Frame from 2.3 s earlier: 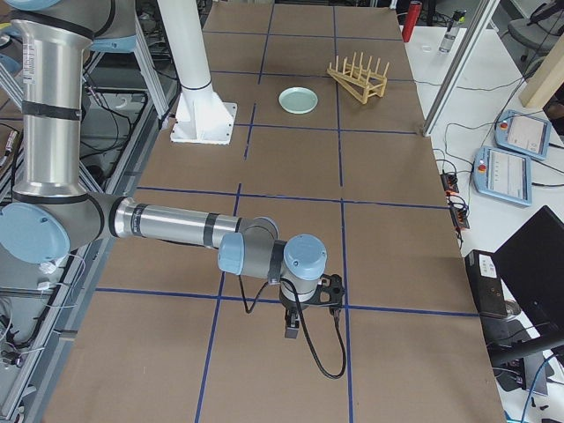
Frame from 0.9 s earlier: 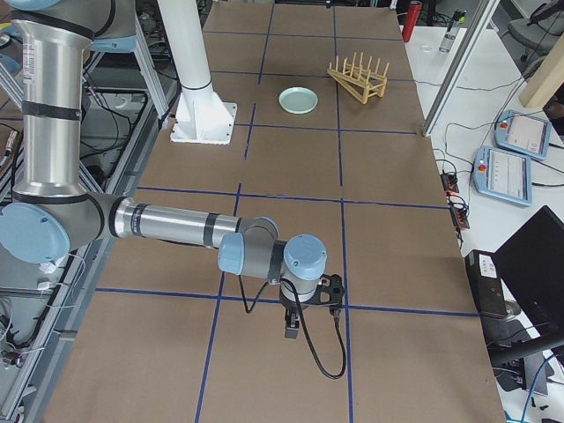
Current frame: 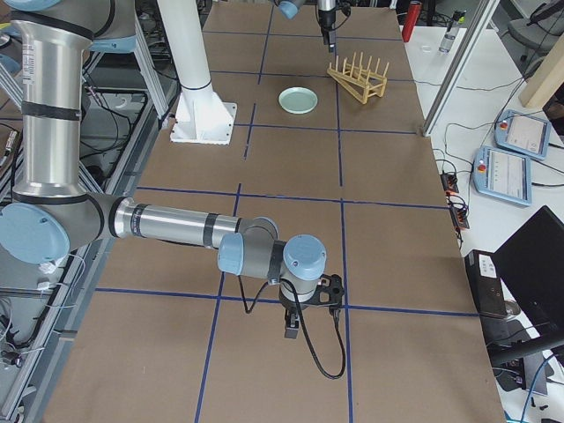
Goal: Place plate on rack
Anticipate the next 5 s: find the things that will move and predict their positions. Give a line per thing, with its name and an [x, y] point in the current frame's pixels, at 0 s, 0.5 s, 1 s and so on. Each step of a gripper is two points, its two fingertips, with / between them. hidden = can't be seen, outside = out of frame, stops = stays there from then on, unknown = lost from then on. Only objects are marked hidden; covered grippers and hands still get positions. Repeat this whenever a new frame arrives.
pale green plate: [298, 100] [298, 100] [298, 100] [298, 100] [298, 100] [298, 100] [299, 98] [317, 81] [349, 51] [368, 39] [380, 36]
right gripper: [331, 52]/[326, 45] [326, 81]/[319, 71] [317, 103]/[310, 92] [312, 113]/[307, 102] [310, 112]/[307, 105] [308, 112]/[307, 107] [309, 107]/[308, 103] [326, 83]/[324, 80] [356, 45]/[355, 43] [375, 28]/[373, 25] [387, 22]/[385, 19]

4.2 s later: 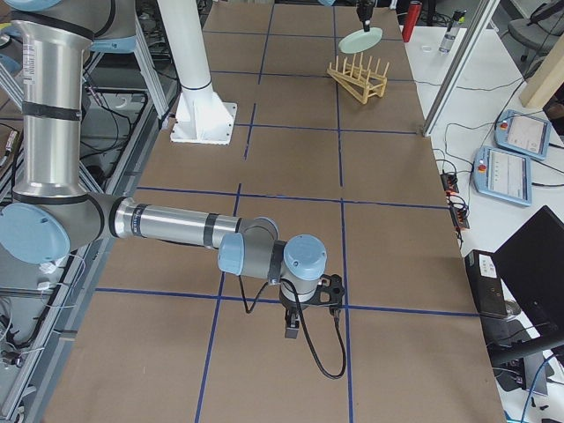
pale green plate: [360, 41] [372, 38] [384, 35] [391, 35] [388, 41] [384, 48] [381, 54] [378, 61] stops
right gripper: [368, 32]/[366, 29] [379, 26]/[377, 23] [391, 20]/[389, 17] [398, 18]/[396, 15] [393, 25]/[392, 23] [389, 32]/[388, 30] [384, 40]/[384, 37] [380, 48]/[383, 44] [372, 50]/[374, 46] [361, 45]/[359, 40] outside

